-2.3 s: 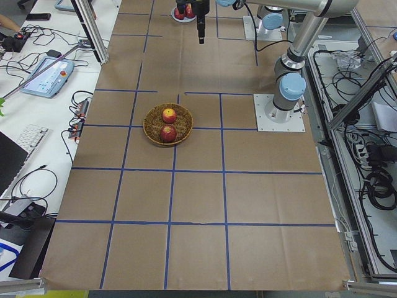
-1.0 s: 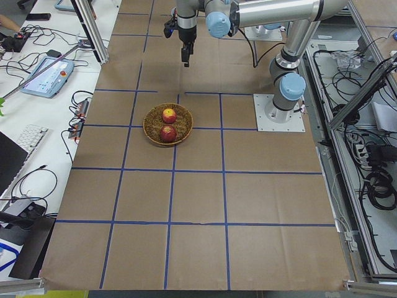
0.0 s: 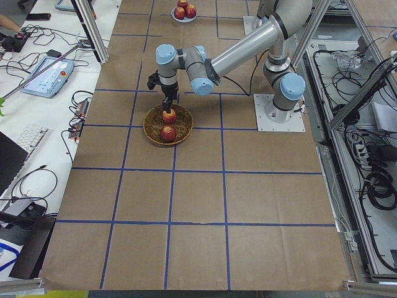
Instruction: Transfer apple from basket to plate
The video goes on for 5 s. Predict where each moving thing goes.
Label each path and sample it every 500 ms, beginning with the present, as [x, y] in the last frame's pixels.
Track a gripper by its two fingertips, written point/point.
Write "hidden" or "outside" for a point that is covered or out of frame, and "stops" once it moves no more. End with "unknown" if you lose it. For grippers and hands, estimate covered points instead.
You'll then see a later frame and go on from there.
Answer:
red-yellow apple: [169, 115] [169, 115] [169, 115] [169, 115] [171, 103] [172, 85] [175, 74] [179, 68] [180, 64] [180, 62] [180, 59]
robot's left gripper: [169, 113]/[175, 100] [167, 118]/[173, 106] [165, 121]/[171, 109] [166, 122]/[171, 112] [167, 116]/[170, 108] [168, 93]/[171, 85] [174, 76]/[176, 69] [178, 73]/[180, 66] [179, 67]/[180, 60] [178, 64]/[179, 57] [177, 62]/[178, 53]

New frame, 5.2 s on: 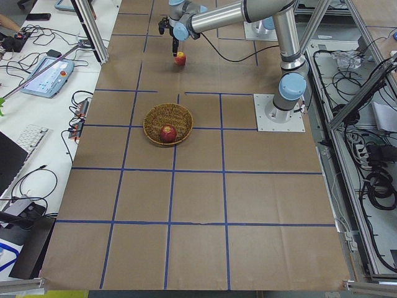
red-yellow apple: [180, 58] [180, 58] [180, 58] [180, 58] [180, 58] [180, 58] [179, 55] [174, 40] [169, 26] [167, 12] [174, 0]
robot's left gripper: [175, 57]/[176, 47] [175, 45]/[178, 35] [183, 41]/[186, 30] [192, 36]/[195, 25] [200, 35]/[204, 24] [204, 37]/[208, 27] stops
robot's right gripper: outside outside outside [185, 10]/[186, 1] [179, 38]/[181, 28] [177, 56]/[179, 46] [179, 63]/[180, 53] [177, 62]/[178, 56] [169, 43]/[169, 38] [166, 15]/[166, 10] [174, 2]/outside

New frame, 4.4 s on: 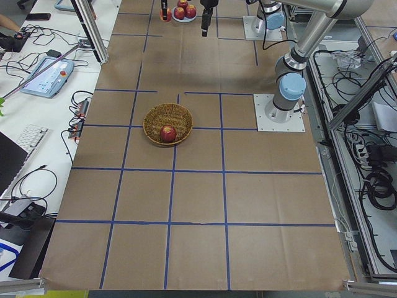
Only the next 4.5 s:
red-yellow apple: [166, 15] [173, 1] [178, 0] [183, 0] stops
robot's right gripper: [165, 21]/[165, 16] [172, 4]/outside [181, 1]/outside [184, 4]/[184, 1] [183, 6]/[182, 2] [182, 3]/outside outside outside outside outside

